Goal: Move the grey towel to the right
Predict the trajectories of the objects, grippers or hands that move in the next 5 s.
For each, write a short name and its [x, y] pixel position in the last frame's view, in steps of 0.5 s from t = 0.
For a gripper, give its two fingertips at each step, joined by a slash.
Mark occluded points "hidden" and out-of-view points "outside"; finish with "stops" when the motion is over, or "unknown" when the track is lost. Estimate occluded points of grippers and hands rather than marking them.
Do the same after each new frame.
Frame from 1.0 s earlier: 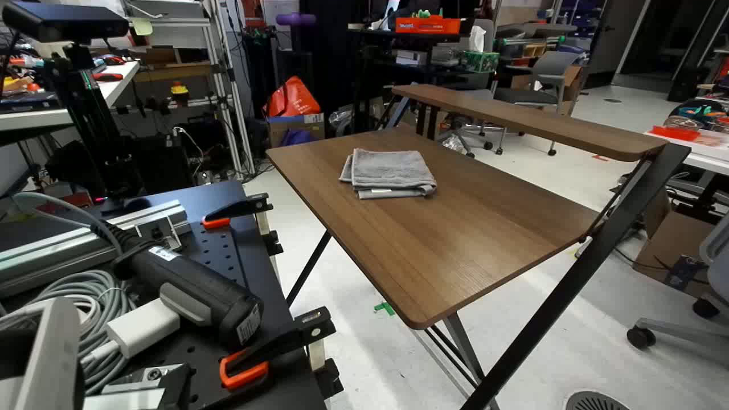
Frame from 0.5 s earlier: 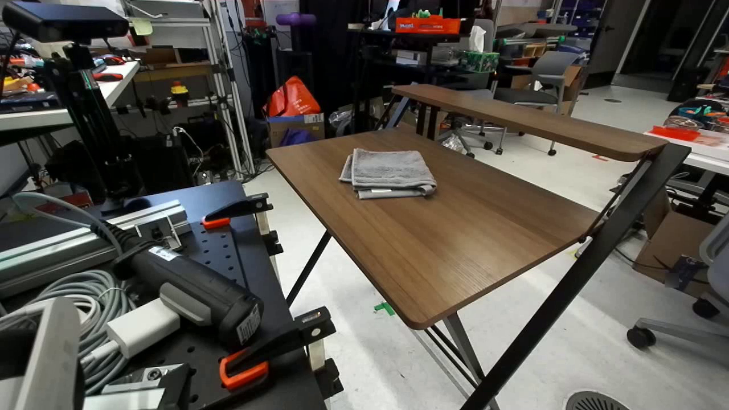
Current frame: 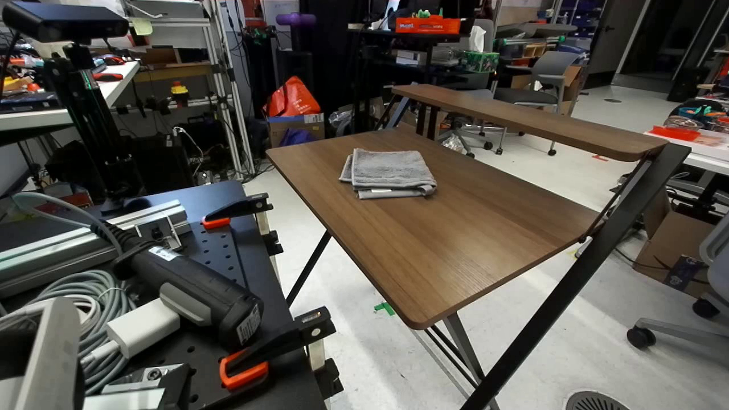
grey folded towel: [388, 173] [388, 173] [388, 173] [388, 173] [388, 173] [388, 173] [389, 174] [393, 177] [396, 180] [403, 201] [412, 234]
black robot gripper: outside outside [319, 64]/[357, 69] [339, 80]/[378, 87] [359, 99]/[399, 107] [359, 115]/[399, 124] [355, 131]/[393, 141] [361, 148]/[398, 159] [367, 164]/[403, 176] [372, 186]/[410, 202] [378, 212]/[418, 234]

